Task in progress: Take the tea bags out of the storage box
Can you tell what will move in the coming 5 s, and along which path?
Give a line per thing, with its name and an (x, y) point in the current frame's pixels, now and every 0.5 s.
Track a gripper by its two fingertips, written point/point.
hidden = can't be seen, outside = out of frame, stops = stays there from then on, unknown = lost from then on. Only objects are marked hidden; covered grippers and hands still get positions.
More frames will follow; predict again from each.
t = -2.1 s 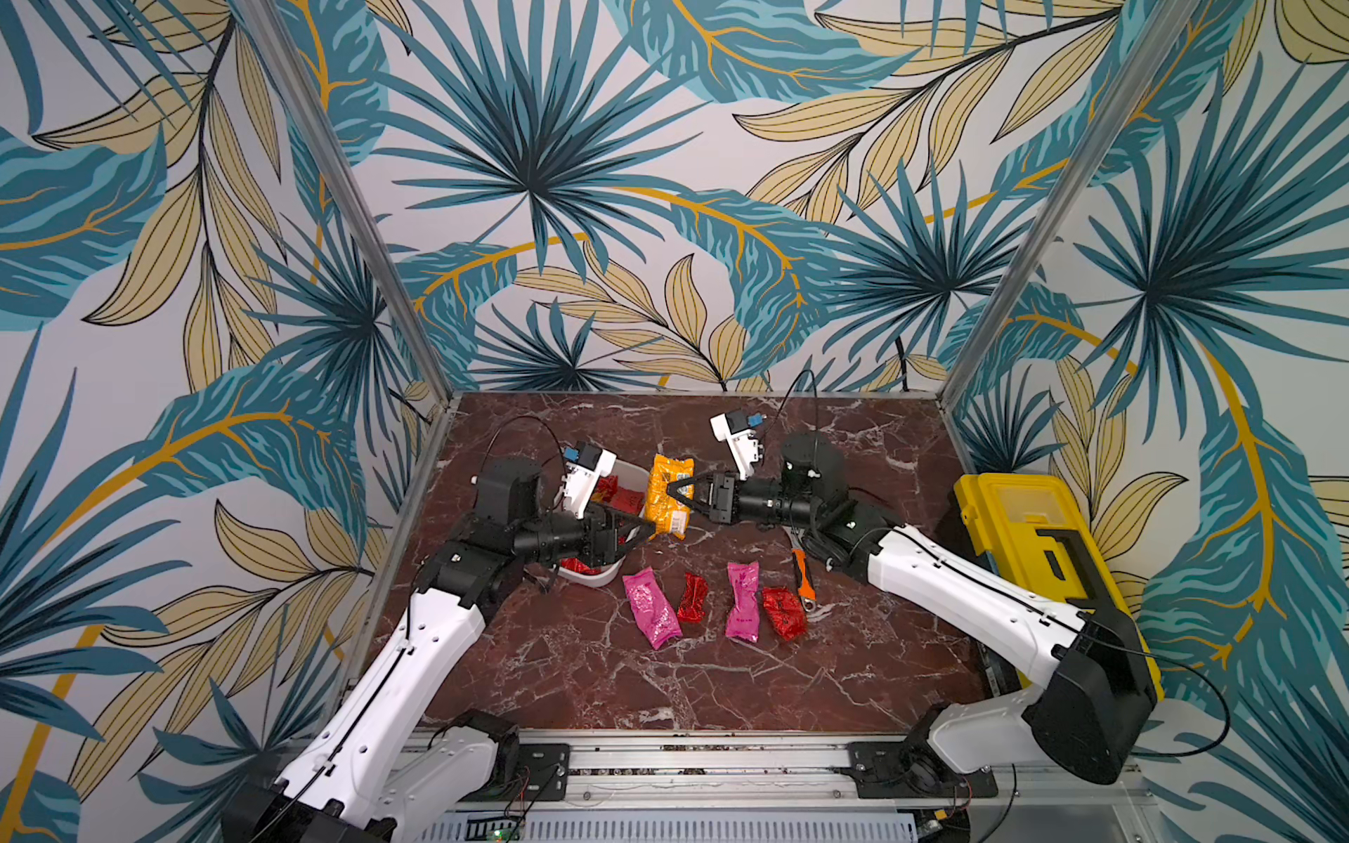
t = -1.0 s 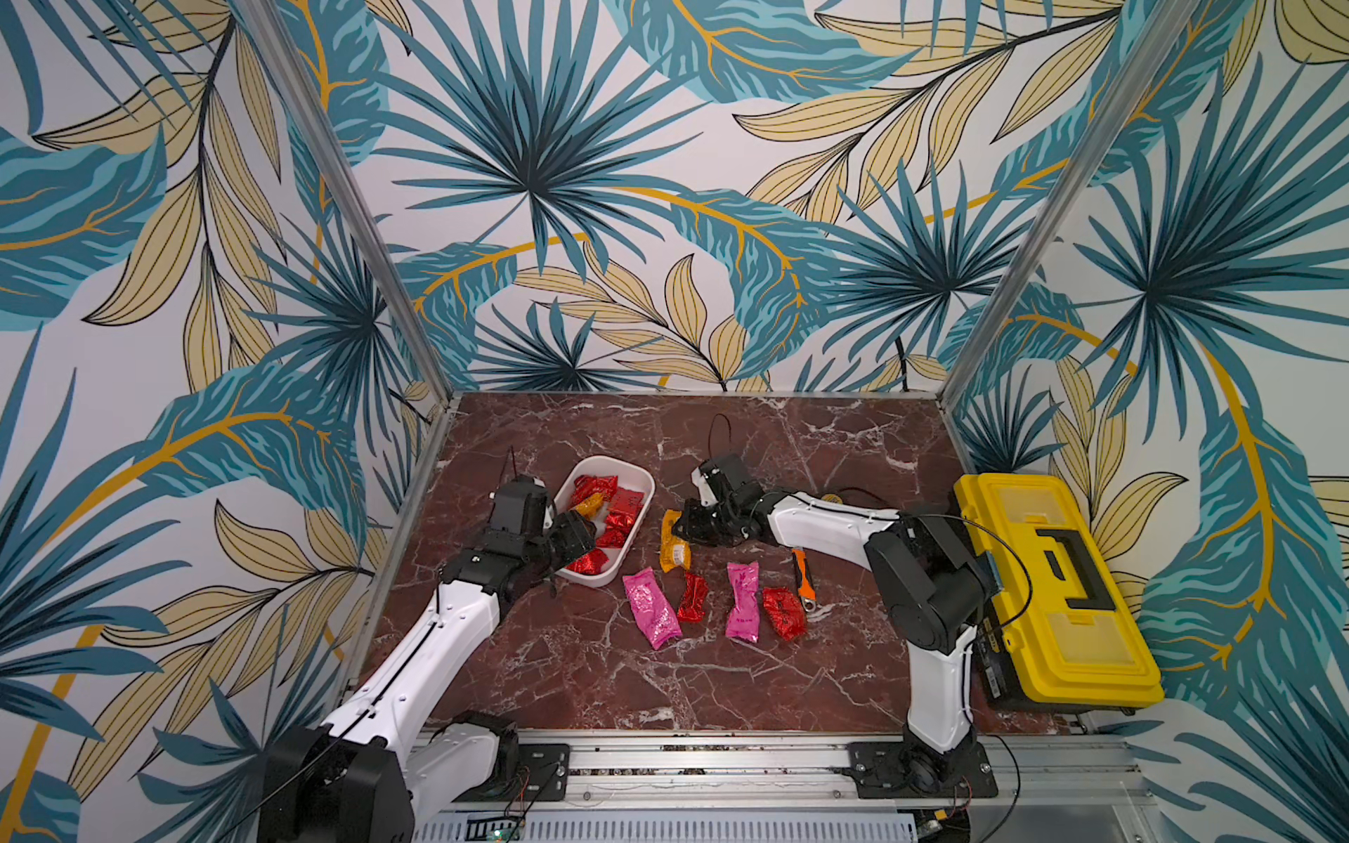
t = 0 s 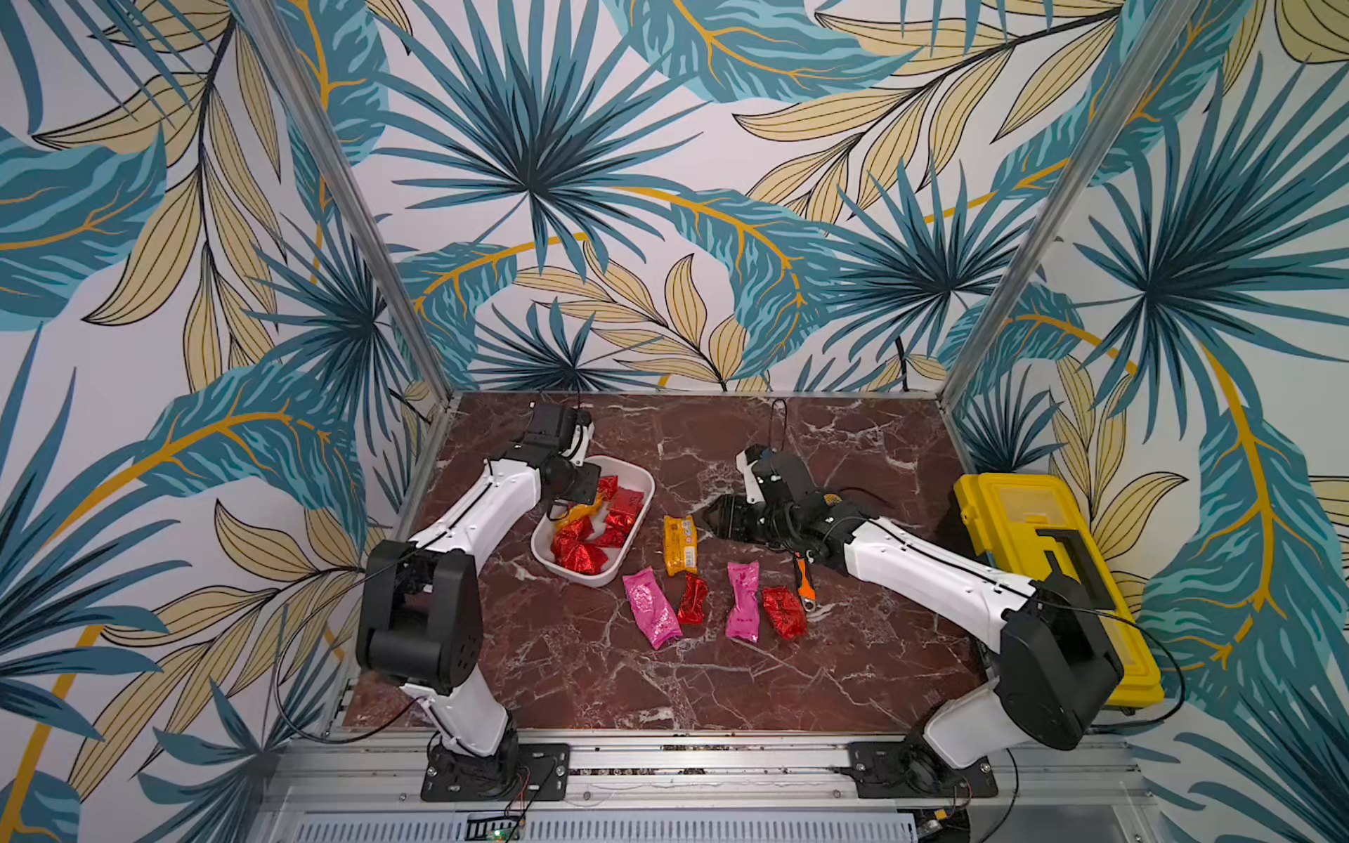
red tea bag: hidden hidden hidden hidden (649, 523) (666, 544) (676, 528) (702, 517) (719, 532) stops
robot's left gripper: (568, 481)/(595, 487) (576, 488)/(588, 491) (576, 488)/(579, 489) (572, 461)/(574, 462) (644, 520)/(646, 522) (664, 543)/(665, 545) (640, 511)/(666, 552) (575, 497)/(623, 502) (561, 529)/(603, 517) (571, 539)/(604, 530) (588, 547)/(613, 523)
robot's right gripper: (704, 516)/(728, 519) (711, 516)/(735, 519) (717, 512)/(741, 515) (717, 511)/(741, 513) (695, 527)/(712, 512) (673, 554)/(681, 536) (674, 540)/(675, 538) (714, 515)/(716, 516) (715, 532)/(718, 534) (728, 507)/(748, 515) (753, 519)/(774, 526)

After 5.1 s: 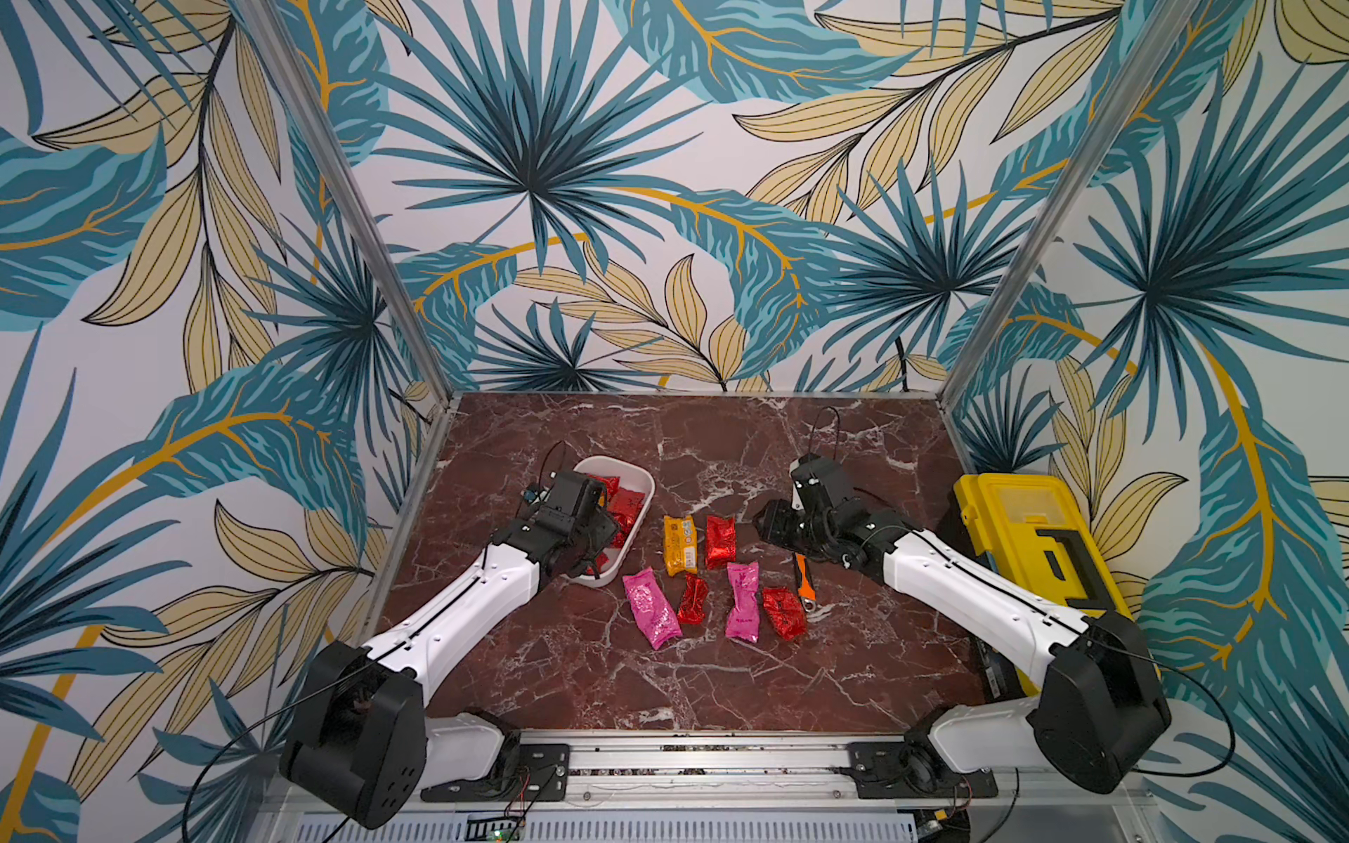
red tea bag: (613, 533) hidden (613, 531) (611, 527) (618, 520) (661, 545) (678, 560) (679, 569) (697, 570) (696, 621) (696, 648)
robot's left gripper: (588, 547)/(609, 522) (600, 551)/(610, 531) (607, 544)/(608, 542) (585, 548)/(586, 546) (594, 525)/(595, 525) (648, 542)/(649, 543) (665, 561)/(665, 563) (664, 573)/(665, 574) (640, 513)/(671, 558) (577, 512)/(621, 499) (553, 537)/(590, 514)
robot's right gripper: (755, 520)/(776, 527) (757, 515)/(778, 523) (762, 511)/(782, 518) (766, 510)/(787, 517) (761, 502)/(782, 505) (713, 551)/(732, 535) (679, 586)/(691, 567) (676, 579)/(681, 571) (694, 566)/(696, 565) (706, 622)/(708, 622) (695, 646)/(707, 646)

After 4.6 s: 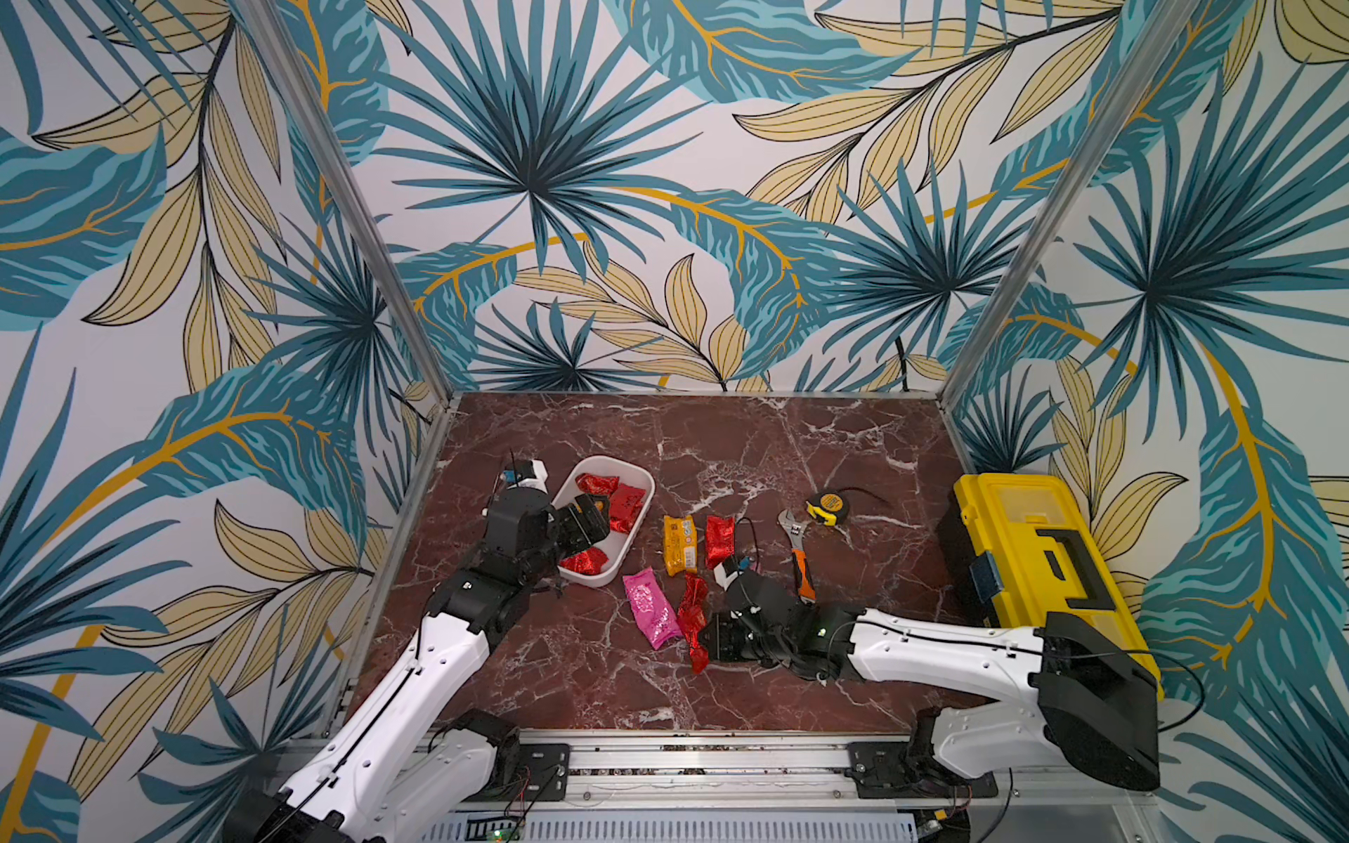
red tea bag: (626, 497) (626, 497) (626, 497) (626, 497) (624, 497) (620, 489) (615, 481) (642, 523) (661, 580) (676, 609) (725, 575)
robot's left gripper: (565, 519)/(606, 500) (552, 543)/(589, 520) (588, 546)/(613, 523) (600, 523)/(615, 505) (605, 509)/(610, 501) (606, 494)/(607, 493) (599, 479)/(600, 478) (616, 510)/(618, 511) (648, 583)/(649, 585) (651, 596)/(652, 600) (597, 511)/(641, 547)
robot's right gripper: (700, 637)/(702, 637) (696, 640)/(715, 642) (711, 582)/(734, 582) (711, 578)/(735, 577) (711, 578)/(734, 578) (708, 577)/(731, 576) (715, 567)/(737, 566) (701, 562)/(723, 544) (690, 599)/(705, 565) (669, 606)/(670, 602) (729, 568)/(731, 567)

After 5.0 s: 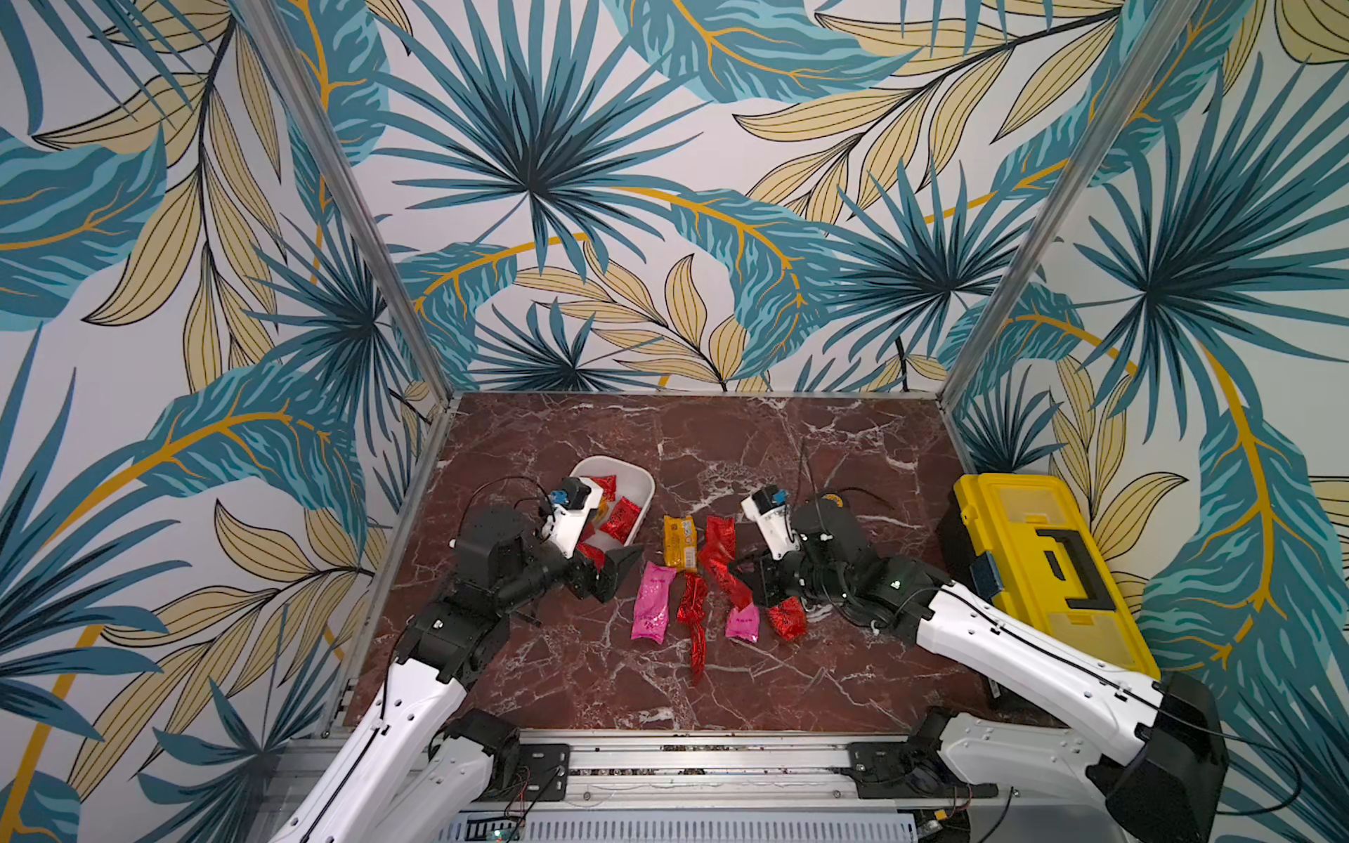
red tea bag: (725, 575) (768, 544) stops
robot's left gripper: (597, 511)/(641, 547) (561, 521)/(610, 512) (559, 524)/(605, 511) (565, 514)/(605, 512) (575, 496)/(601, 510) (580, 506)/(593, 516) (586, 507)/(589, 509) (589, 486)/(591, 487) (587, 505)/(599, 512) (595, 499)/(596, 499) (593, 475)/(594, 476)
robot's right gripper: (729, 568)/(731, 567) (795, 537)/(796, 538) (763, 526)/(766, 528) (783, 509)/(801, 519) (796, 517)/(815, 527) (794, 521)/(813, 531) (793, 524)/(812, 533) (792, 523)/(812, 532) (791, 522)/(811, 531) (791, 525)/(811, 533) (778, 522)/(798, 528)

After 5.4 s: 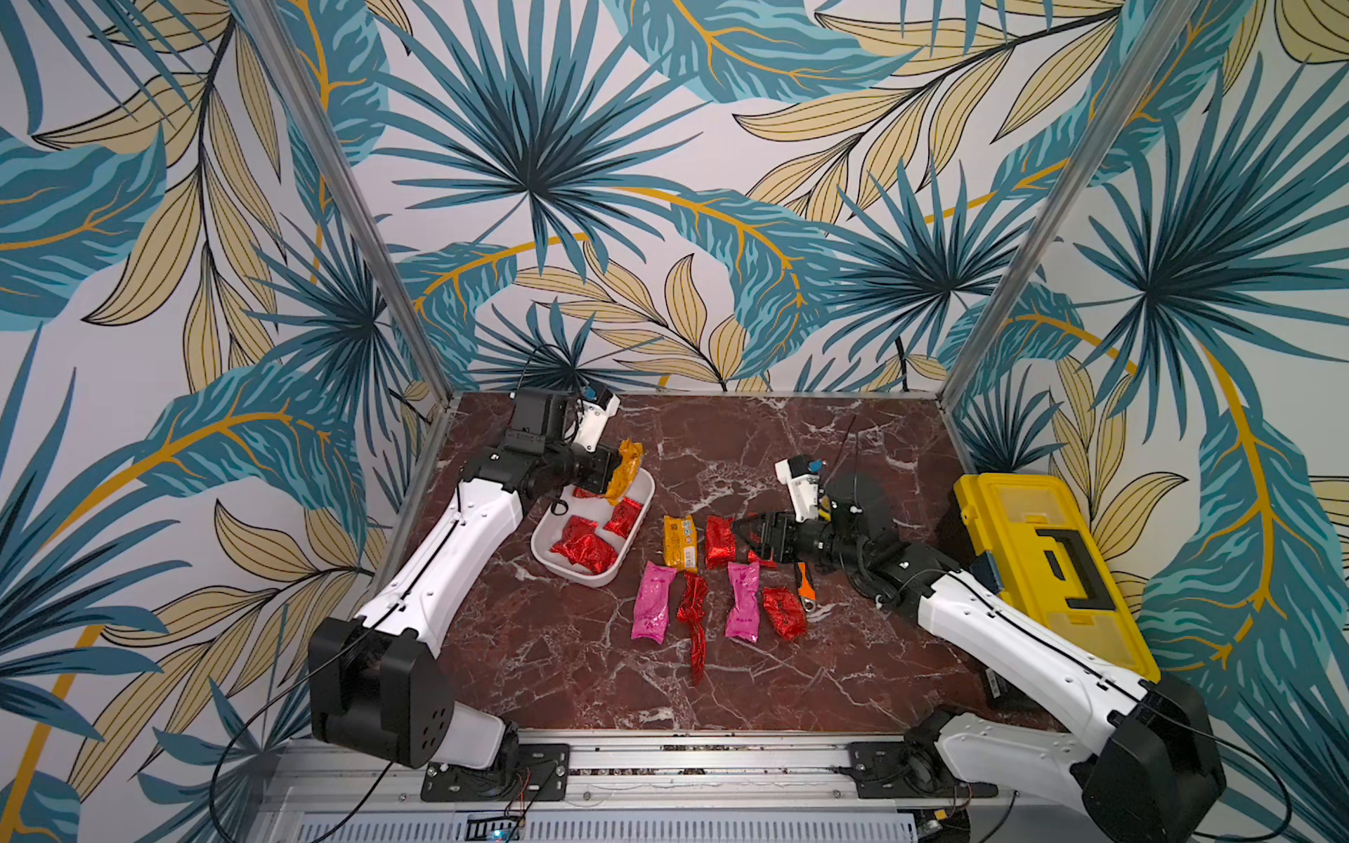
yellow tea bag: (624, 470) (666, 479) (708, 488) (750, 497) (746, 478) stops
red tea bag: (622, 516) (622, 516) (622, 516) (622, 516) (622, 516) (622, 516) (622, 516) (622, 514) (616, 499) (659, 490) (698, 482)
robot's left gripper: (620, 460)/(622, 460) (673, 492)/(674, 492) (679, 498)/(680, 498) (629, 493)/(647, 491) (577, 515)/(603, 508) (584, 522)/(614, 518) (599, 514)/(622, 510) (614, 515)/(620, 514) (611, 504)/(613, 504) (643, 480)/(644, 480) (696, 480)/(697, 479)
robot's right gripper: (732, 526)/(751, 526) (694, 524)/(706, 520) (694, 519)/(697, 518) (750, 509)/(752, 510) (751, 482)/(754, 483) (742, 487)/(754, 489) (766, 470)/(786, 474) (753, 505)/(771, 509) (763, 502)/(779, 506) (761, 512)/(776, 519) (767, 512)/(781, 520)

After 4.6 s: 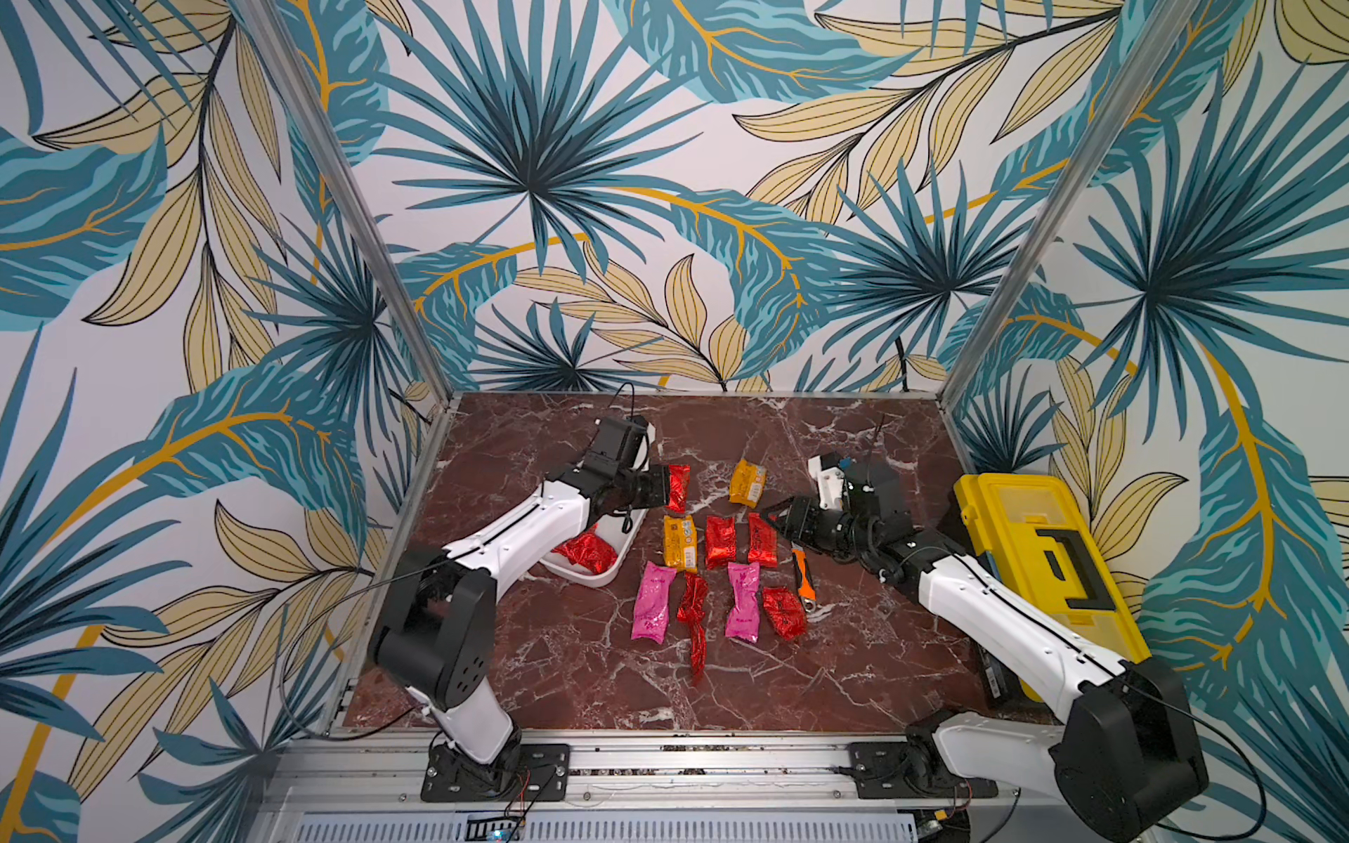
red tea bag: (674, 489) (704, 481) (703, 487) (702, 491) (702, 491) hidden (702, 491) stops
red tea bag: (594, 556) (594, 556) (594, 556) (594, 556) (594, 556) (594, 556) (591, 556) (587, 554) (584, 551) (596, 532) (690, 535)
robot's left gripper: (667, 487)/(668, 487) (698, 481)/(700, 481) (689, 487)/(710, 485) (634, 447)/(661, 444) (553, 497)/(591, 491) (516, 510)/(552, 493) (494, 545)/(525, 519) (489, 546)/(520, 518) (488, 547)/(519, 520) (497, 545)/(527, 522) (536, 545)/(566, 530)
robot's right gripper: (762, 513)/(776, 521) (767, 512)/(781, 520) (765, 512)/(779, 520) (715, 523)/(731, 528) (657, 530)/(675, 533) (598, 526)/(618, 517) (581, 543)/(600, 525) (579, 549)/(595, 532) (581, 541)/(585, 538) (597, 517)/(599, 516) (699, 527)/(700, 527)

